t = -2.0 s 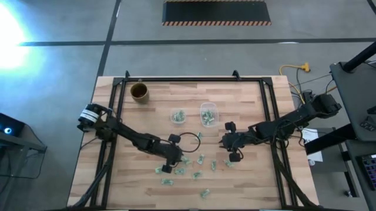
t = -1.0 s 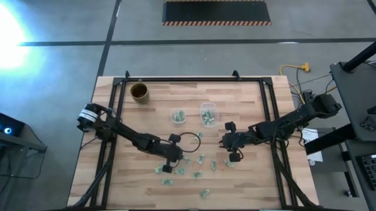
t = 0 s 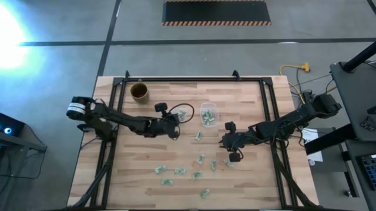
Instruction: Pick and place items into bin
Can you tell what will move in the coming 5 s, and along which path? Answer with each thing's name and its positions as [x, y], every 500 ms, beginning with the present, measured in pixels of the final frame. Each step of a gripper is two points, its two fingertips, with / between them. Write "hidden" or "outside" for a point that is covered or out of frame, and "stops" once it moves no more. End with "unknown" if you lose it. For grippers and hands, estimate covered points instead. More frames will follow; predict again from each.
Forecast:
green wrapped candy: [229, 164] [229, 164] [229, 164] [229, 164] [229, 164] [229, 164] [229, 164] [228, 163] [228, 162] [214, 142] [206, 117]
robot's right gripper: [219, 146]/[219, 144] [219, 146]/[219, 143] [222, 154]/[222, 151] [229, 163]/[229, 160] [228, 162]/[228, 158] [226, 165]/[226, 157] [225, 163]/[225, 156] [225, 159]/[225, 157] [223, 158]/[223, 158] [212, 138]/[212, 138] [210, 117]/[210, 117]

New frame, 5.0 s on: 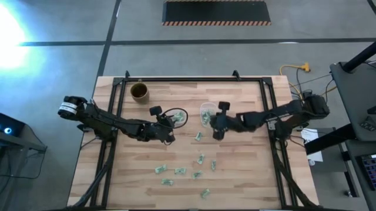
robot's left gripper: [173, 116]/[175, 119] [173, 116]/[175, 119] [173, 116]/[175, 119] [175, 119]/[177, 122] [178, 141]/[178, 145] [170, 160]/[171, 164] [168, 167]/[168, 171] [165, 166]/[165, 170] [164, 166]/[165, 170] [164, 167]/[165, 168] [168, 164]/[168, 164]
robot's right gripper: [210, 117]/[210, 117] [209, 111]/[209, 110] [207, 110]/[207, 110] [207, 113]/[208, 108] [206, 124]/[206, 118] [209, 131]/[208, 125] stops

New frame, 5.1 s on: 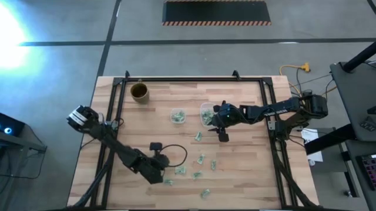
robot's left gripper: [169, 161]/[169, 161] [175, 141]/[175, 141] [180, 122]/[180, 122] [180, 112]/[180, 112] [182, 109]/[182, 109] [182, 109]/[182, 110] [182, 109]/[182, 113] [178, 125]/[178, 129] [178, 130]/[178, 134] stops
robot's right gripper: [208, 130]/[208, 126] [208, 130]/[207, 126] [208, 130]/[207, 126] [208, 130]/[207, 126] [208, 130]/[207, 126] [208, 130]/[207, 126] [207, 131]/[207, 127] [209, 146]/[207, 141] [203, 144]/[201, 139] [198, 143]/[197, 140] [199, 143]/[196, 137]

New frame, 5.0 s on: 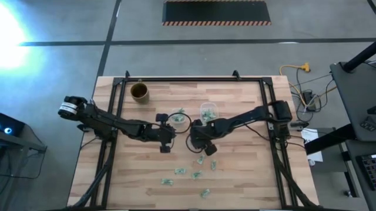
robot's right gripper: [199, 143]/[196, 137] [202, 140]/[198, 133] [203, 138]/[199, 131] [202, 138]/[199, 132] [202, 139]/[199, 134] [200, 139]/[198, 134] [201, 140]/[198, 135] [201, 139]/[198, 135] [200, 139]/[200, 137] [200, 137]/[199, 136] [201, 135]/[200, 134]

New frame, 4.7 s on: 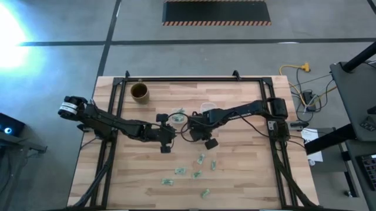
robot's left gripper: [176, 130]/[176, 134] [175, 130]/[176, 134] [175, 130]/[175, 135] [174, 130]/[175, 135] [175, 130]/[175, 135] [177, 133]/[178, 138] [180, 145]/[180, 149] [182, 158]/[182, 162] [184, 165]/[184, 169] [184, 168]/[183, 173] [180, 168]/[180, 172]
robot's right gripper: [201, 137]/[200, 136] [202, 130]/[202, 128] [208, 117]/[208, 116] [210, 111]/[209, 109] [210, 113]/[210, 107] [209, 125]/[208, 120] [221, 129]/[219, 124] [227, 131]/[225, 126] stops

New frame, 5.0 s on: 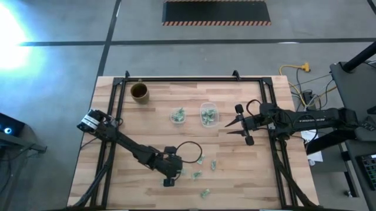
green wrapped candy: [180, 171] [180, 171] [180, 171] [181, 171] [180, 170] hidden hidden hidden hidden hidden [180, 117]
robot's left gripper: [180, 168]/[180, 172] [179, 168]/[179, 172] [179, 168]/[179, 172] [179, 168]/[179, 172] [179, 170]/[179, 170] [185, 155]/[185, 156] [178, 121]/[178, 122] [177, 114]/[178, 114] [178, 113]/[178, 114] [177, 112]/[178, 116] [179, 127]/[180, 131]

